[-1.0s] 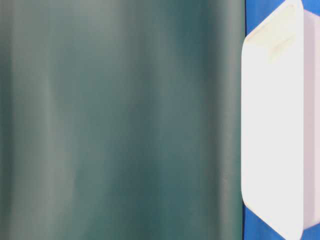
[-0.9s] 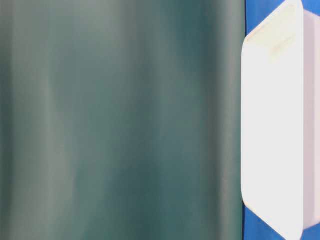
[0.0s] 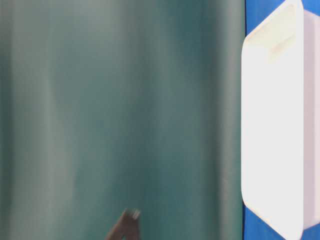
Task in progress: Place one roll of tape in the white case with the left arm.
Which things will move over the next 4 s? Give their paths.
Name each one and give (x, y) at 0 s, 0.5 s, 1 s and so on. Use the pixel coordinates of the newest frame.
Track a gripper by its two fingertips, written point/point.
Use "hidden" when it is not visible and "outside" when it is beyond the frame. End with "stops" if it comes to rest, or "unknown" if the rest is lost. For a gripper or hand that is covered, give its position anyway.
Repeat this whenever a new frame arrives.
red tape roll: hidden hidden hidden hidden (318, 125) (230, 129) (264, 131) (275, 130) (283, 128)
black robot gripper: outside (317, 144)/(287, 135) outside outside outside (247, 130)/(237, 126) (278, 125)/(267, 124) (258, 127)/(250, 125) (241, 128)/(235, 127)

